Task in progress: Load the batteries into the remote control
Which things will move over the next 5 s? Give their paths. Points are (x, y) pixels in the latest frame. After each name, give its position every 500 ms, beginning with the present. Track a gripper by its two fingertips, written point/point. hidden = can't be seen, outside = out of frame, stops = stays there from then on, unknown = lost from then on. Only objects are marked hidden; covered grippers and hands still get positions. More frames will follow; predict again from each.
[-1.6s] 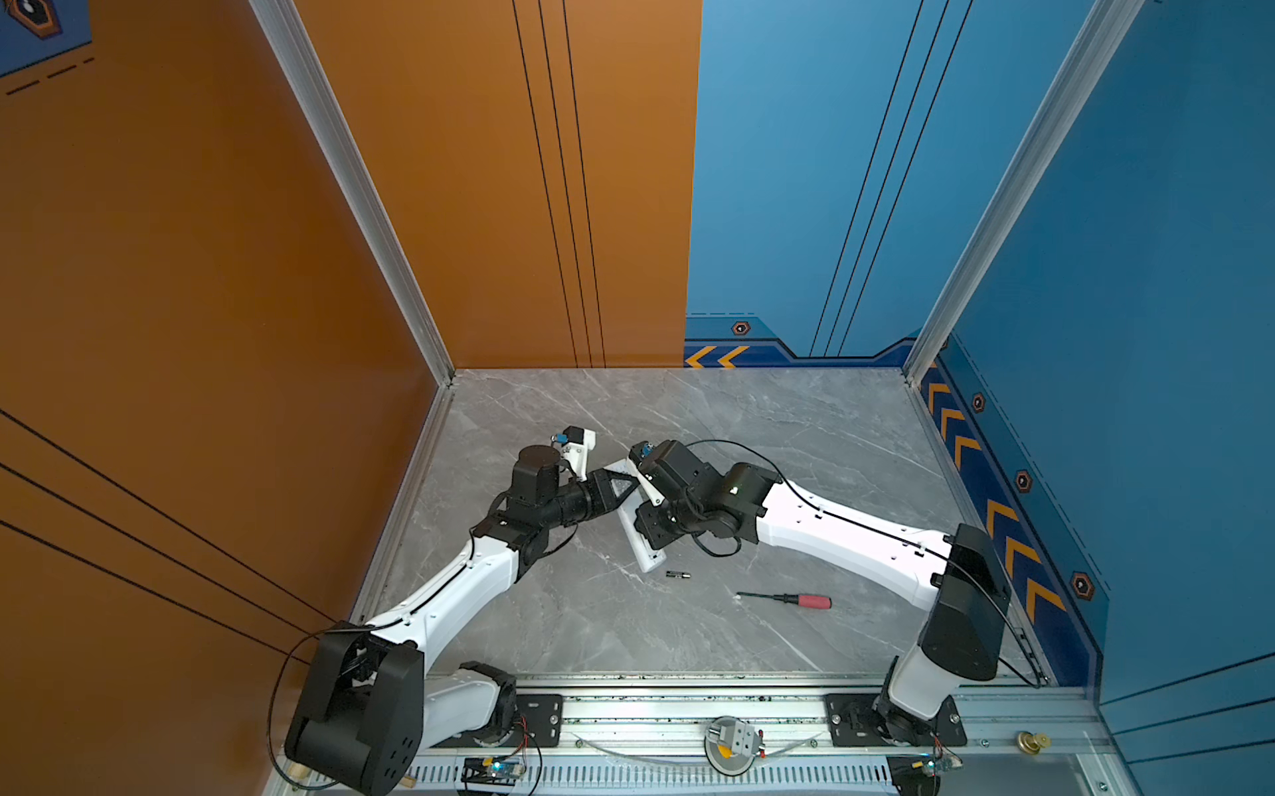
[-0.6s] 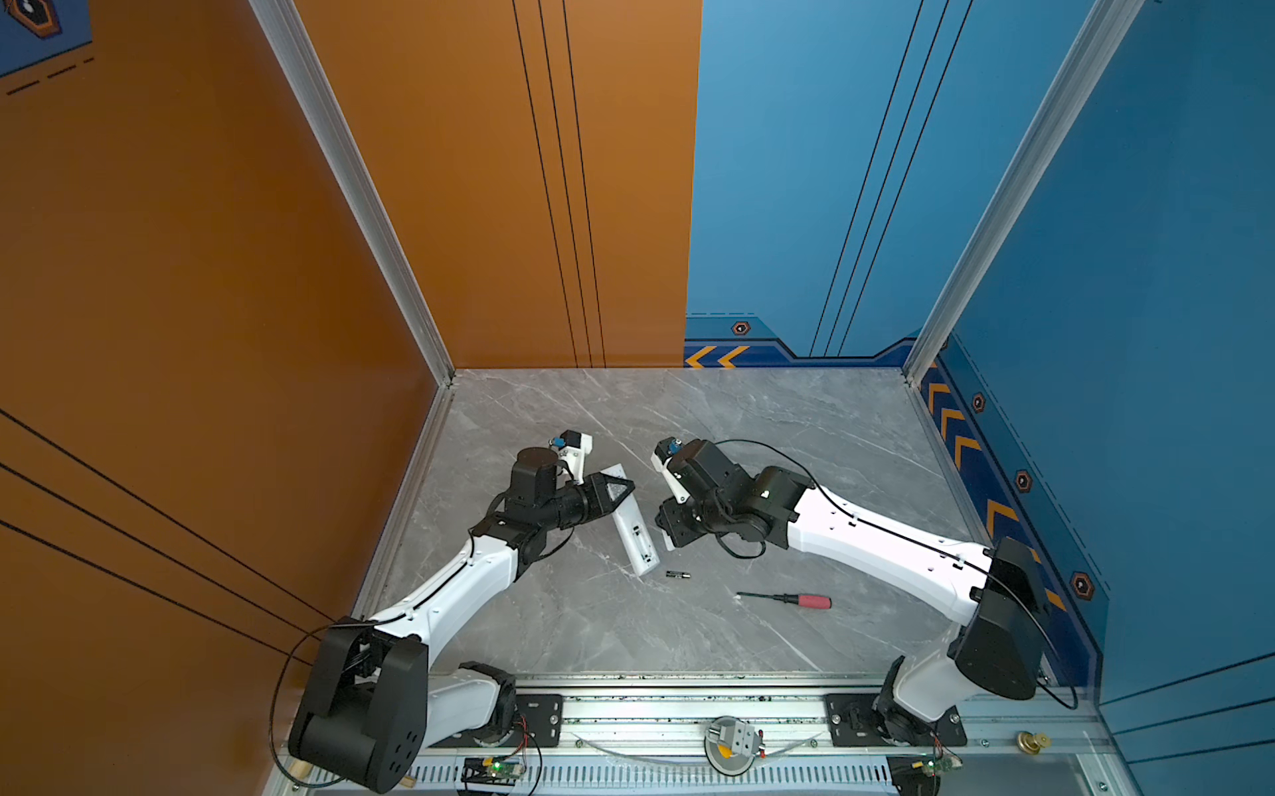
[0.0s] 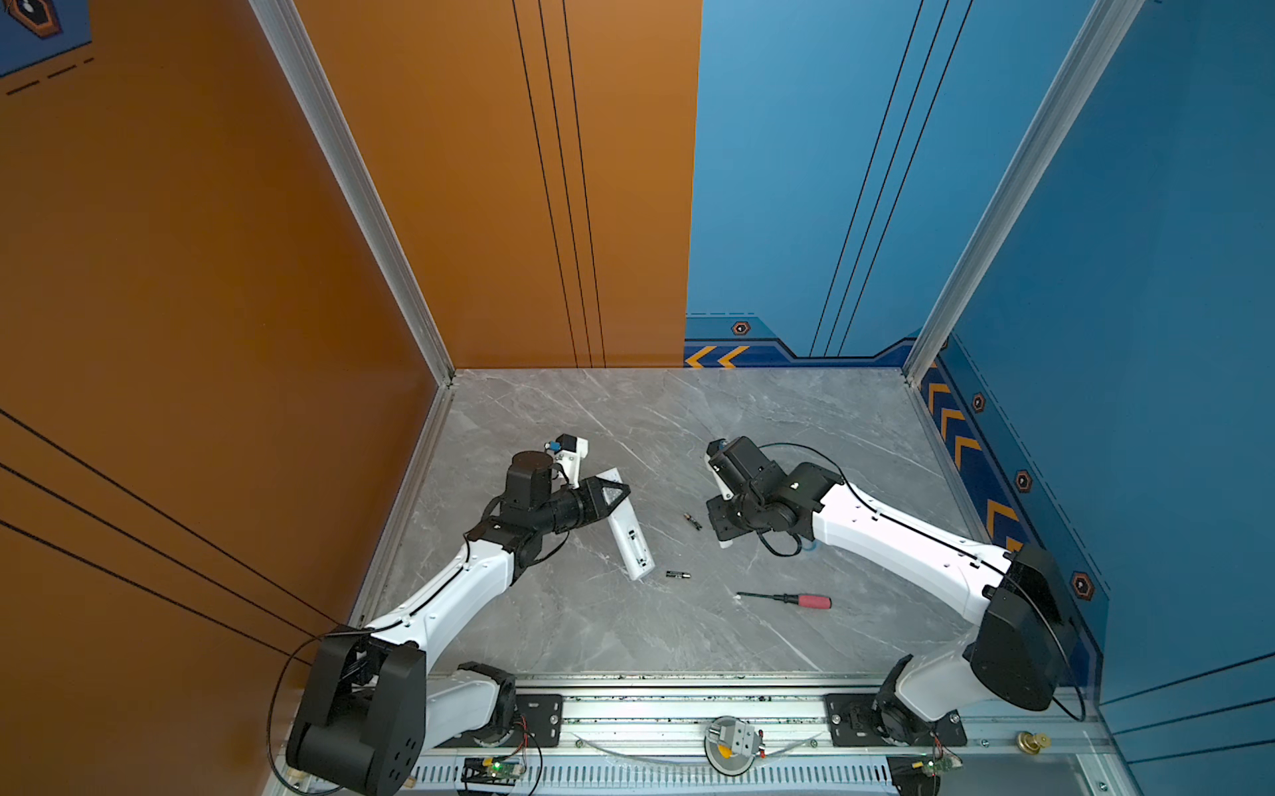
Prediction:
robot's right gripper: (716, 517)/(724, 514) (731, 532)/(739, 529) (740, 538)/(748, 535) (740, 544)/(748, 542) (740, 546)/(748, 543) (733, 548)/(752, 542) (722, 529)/(749, 520) (701, 513)/(729, 500) (684, 516)/(719, 497) (687, 519)/(708, 507) (688, 517)/(701, 510)

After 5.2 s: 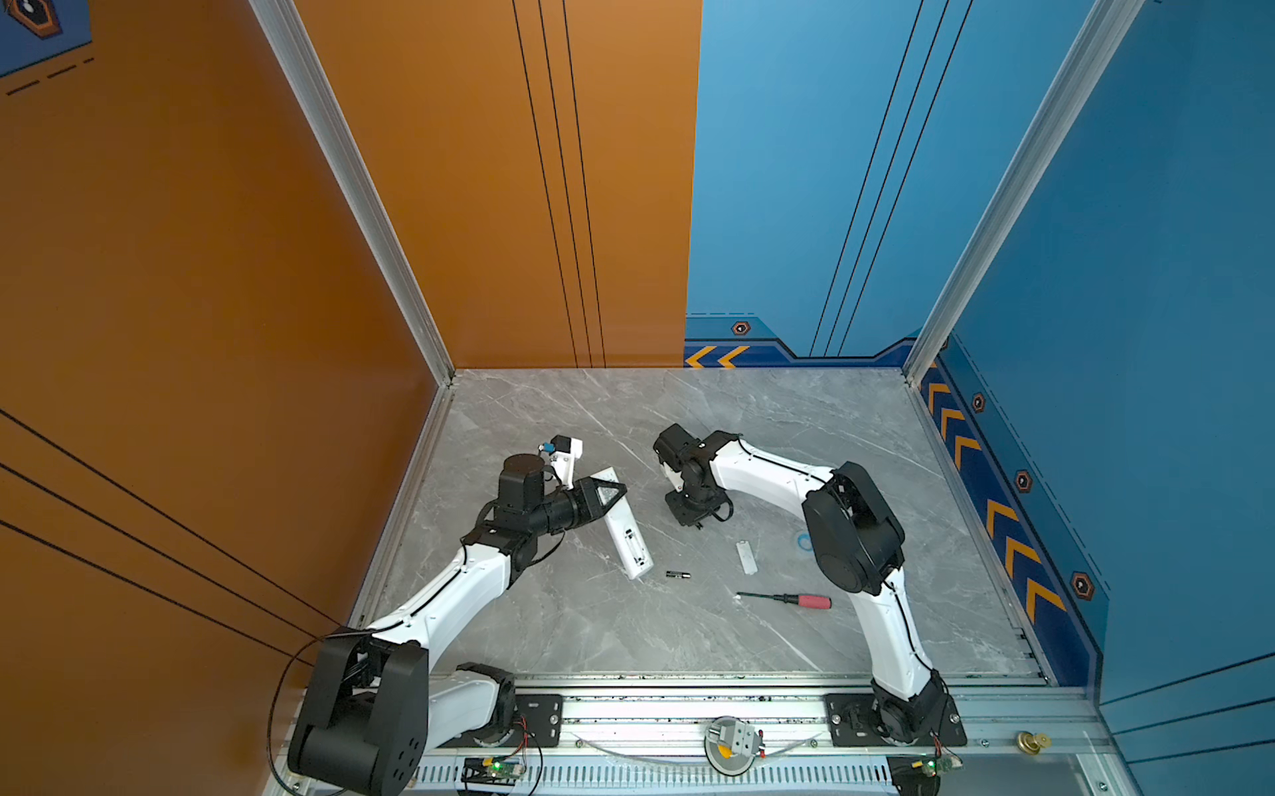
robot's right gripper: (685, 520)/(696, 514) (684, 519)/(691, 515) (686, 518)/(689, 517) (686, 518)/(688, 517) (686, 519)/(688, 517) (688, 522)/(690, 521) (690, 517)/(692, 516) (687, 512)/(689, 511) (678, 515)/(680, 514) (673, 518)/(675, 517) (667, 516)/(669, 514)

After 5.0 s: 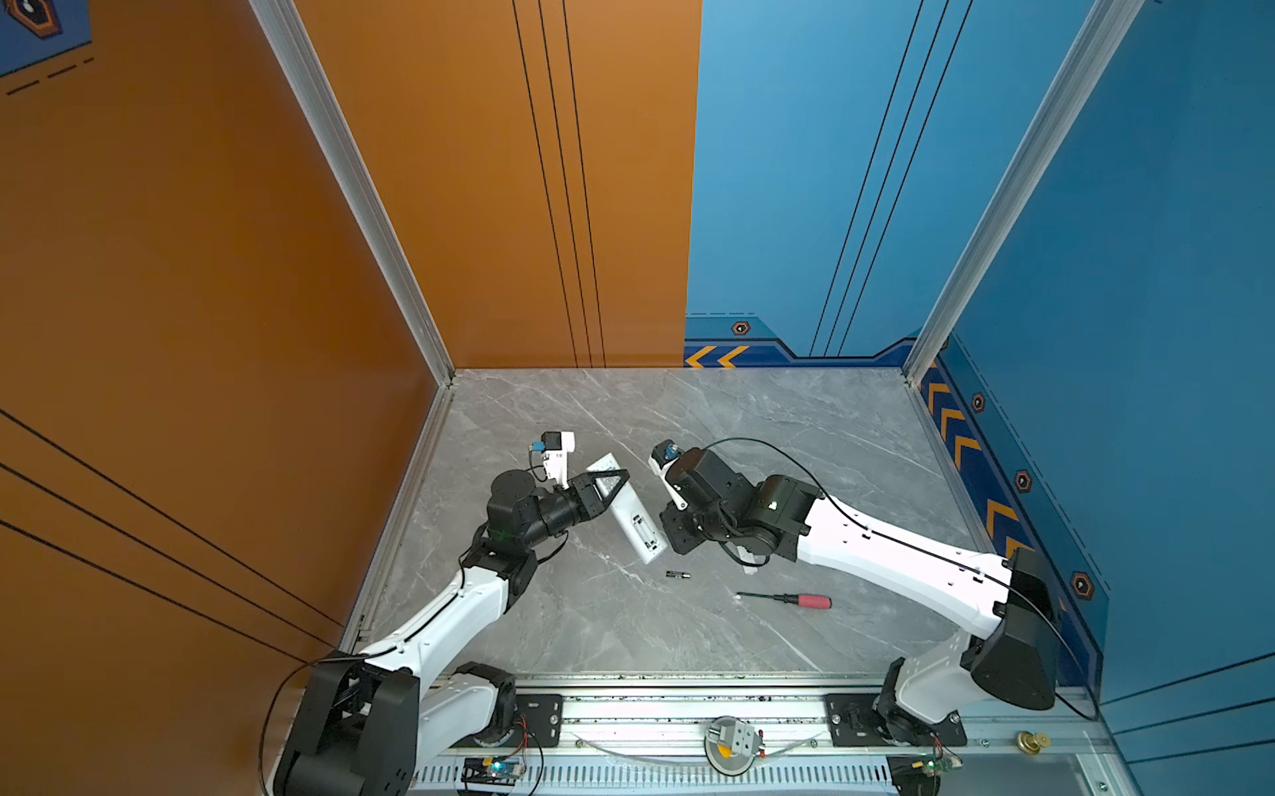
robot's right gripper: (667, 516)/(669, 514) (655, 506)/(658, 505) (647, 508)/(649, 506) stops

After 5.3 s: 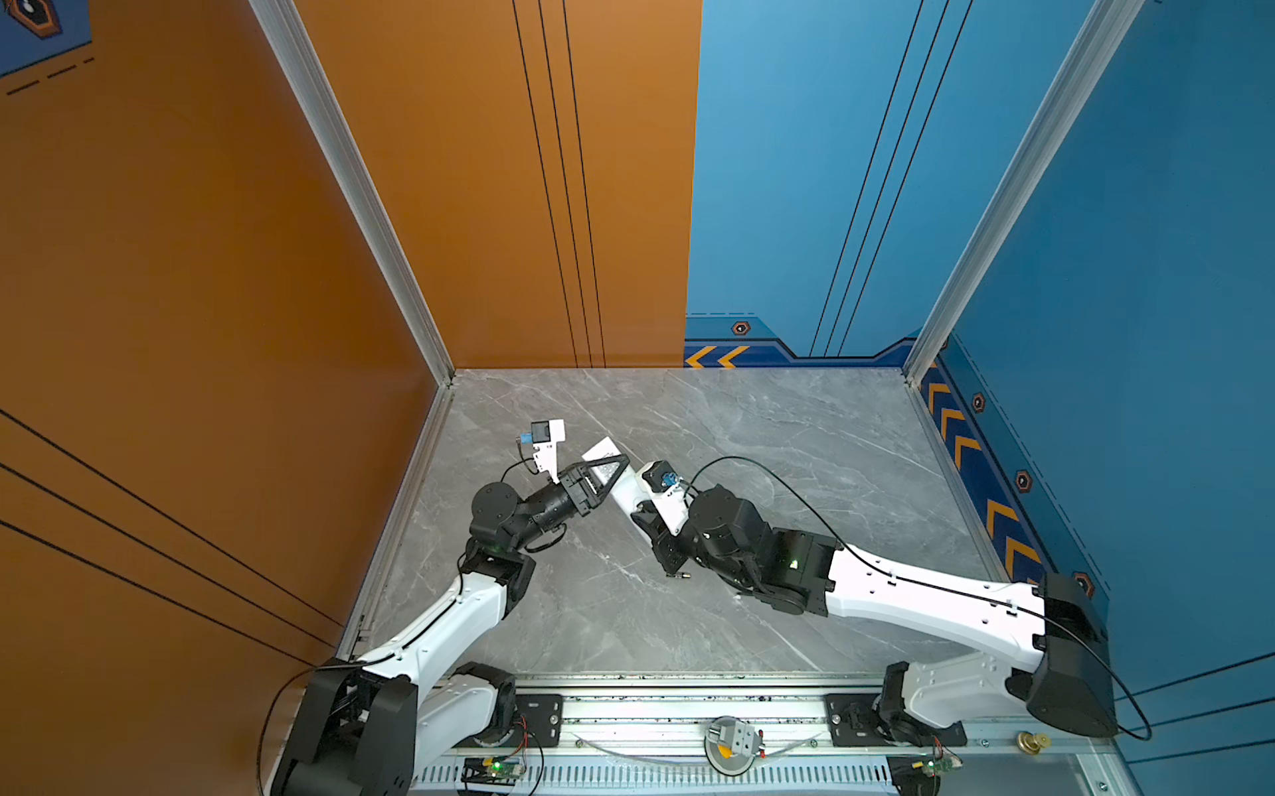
white remote control: (628, 492) (628, 492) (630, 494) (634, 500) (635, 505) (637, 507) (651, 520) (656, 526) stops
robot's left gripper: (626, 459)/(628, 459) (625, 459)/(628, 459) (628, 461)/(630, 461) (633, 467)/(634, 467) (637, 469)/(639, 469) (640, 470)/(642, 469) (663, 483)/(664, 482) (669, 490)/(670, 490) stops
robot's right gripper: (635, 514)/(645, 505) (632, 520)/(646, 505) (631, 518)/(647, 501) (645, 521)/(663, 496) (665, 552)/(676, 510) (681, 553)/(684, 511) (682, 561)/(682, 525) (677, 564)/(675, 539) (672, 564)/(669, 545) stops

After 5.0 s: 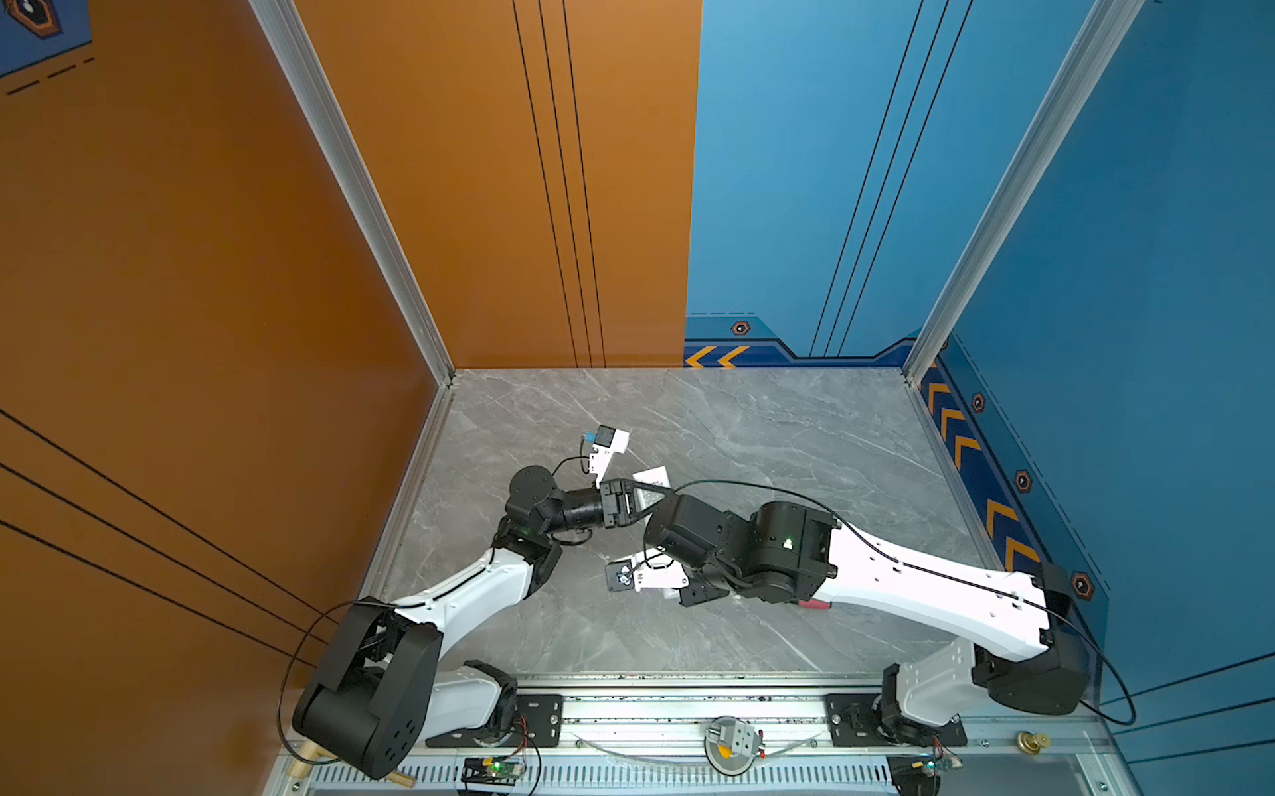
robot's left gripper: (674, 495)/(674, 495) (674, 496)/(674, 496) (674, 496)/(674, 496) (674, 496)/(674, 496) (674, 496)/(674, 497) (674, 497)/(675, 498) (674, 497)/(675, 498) (674, 496)/(674, 496) (673, 495)/(674, 495) (665, 488)/(666, 487) (649, 486)/(649, 484)
robot's right gripper: (669, 562)/(667, 547) (668, 562)/(666, 548) (669, 560)/(667, 548) (668, 559)/(666, 549) (667, 559)/(666, 551) (665, 561)/(664, 556) (665, 561)/(664, 557) (662, 560)/(660, 549) (668, 550)/(668, 543) (678, 540)/(682, 522) (706, 514)/(721, 487)

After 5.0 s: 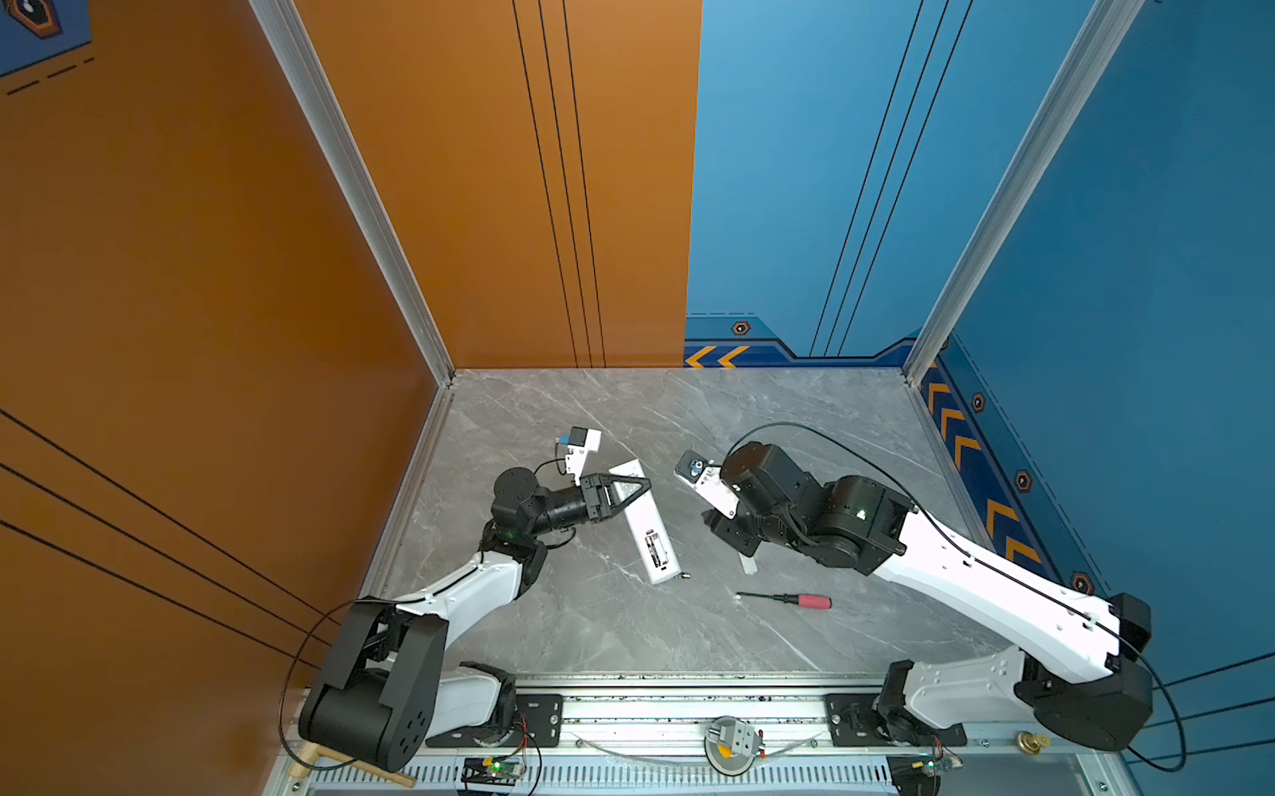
white remote control: (645, 521) (624, 523) (602, 531) (594, 531) stops
small black battery: (655, 547) (635, 545) (616, 551) (610, 549) stops
robot's left gripper: (649, 486)/(649, 484) (622, 490)/(623, 487) (596, 499)/(598, 495) (586, 500)/(588, 496) stops
robot's right gripper: (706, 514)/(721, 487) (710, 536)/(725, 511) (693, 563)/(710, 530) (682, 572)/(698, 537) (678, 577)/(689, 549) (678, 584)/(686, 563) (681, 584)/(687, 569) stops

